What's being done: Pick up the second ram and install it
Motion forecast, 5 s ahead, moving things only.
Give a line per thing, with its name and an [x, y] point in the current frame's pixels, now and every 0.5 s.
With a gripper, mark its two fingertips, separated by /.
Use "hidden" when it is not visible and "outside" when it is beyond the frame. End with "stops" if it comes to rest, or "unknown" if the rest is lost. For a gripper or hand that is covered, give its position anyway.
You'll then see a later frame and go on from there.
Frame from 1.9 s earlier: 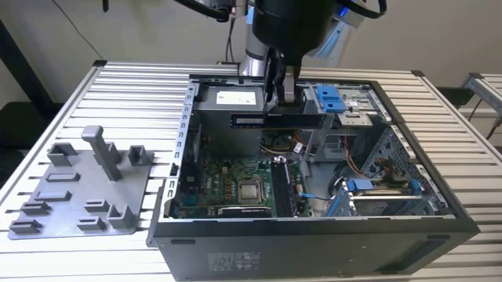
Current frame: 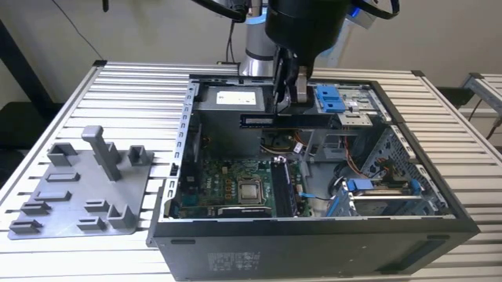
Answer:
RAM stick: [286, 121] [291, 121] [296, 120] [299, 119] [296, 112] [296, 108] [296, 105] stops
gripper: [279, 120]/[279, 122] [281, 120]/[282, 122] [292, 122]/[293, 124] [292, 117]/[293, 119] [290, 110]/[290, 112] [288, 105]/[288, 107] [289, 103]/[290, 105] stops

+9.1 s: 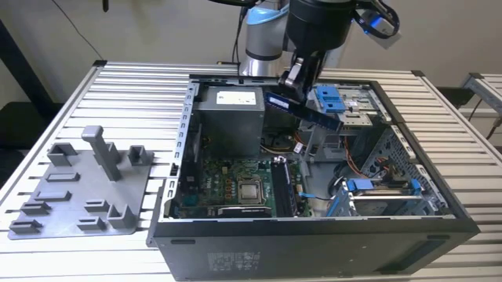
RAM stick: [304, 112] [304, 113] [304, 115] [304, 117] [304, 118] [304, 120] [304, 122] [303, 124] [303, 125] stops
gripper: [296, 108]/[295, 109] [297, 109]/[296, 110] [298, 109]/[296, 111] [298, 111]/[297, 112] [299, 112]/[297, 113] [299, 113]/[297, 114] [300, 114]/[298, 115] [300, 115]/[298, 116] stops

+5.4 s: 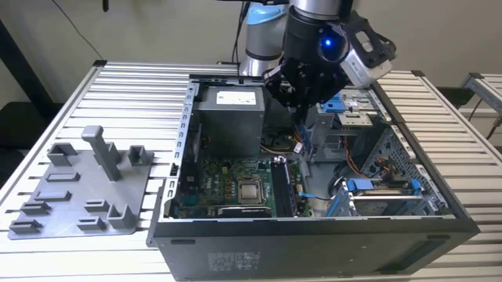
RAM stick: [301, 128] [300, 129] [299, 129] [299, 131] [299, 133] [299, 138] [298, 142] [297, 147] [296, 152] [295, 156] [293, 160]
gripper: [299, 120]/[297, 120] [300, 121]/[297, 121] [300, 122]/[297, 122] [298, 122]/[295, 122] [297, 125]/[295, 125] [298, 128]/[295, 128] [297, 132]/[295, 132] [296, 136]/[293, 136] [295, 141]/[292, 141] [294, 146]/[292, 146] [294, 149]/[291, 149]

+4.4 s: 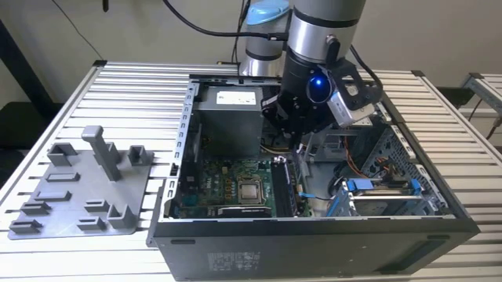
RAM stick: [295, 155] [293, 159] [292, 162] [290, 165] [288, 169] [287, 173] [285, 176] [285, 179] [284, 181] [283, 184] [282, 186]
gripper: [295, 145]/[292, 145] [294, 148]/[291, 148] [292, 152]/[290, 152] [291, 155]/[289, 155] [289, 158]/[287, 158] [287, 161]/[285, 161] [286, 164]/[284, 164] [285, 167]/[283, 167] [284, 170]/[282, 170] [284, 173]/[281, 173] [283, 175]/[281, 175]

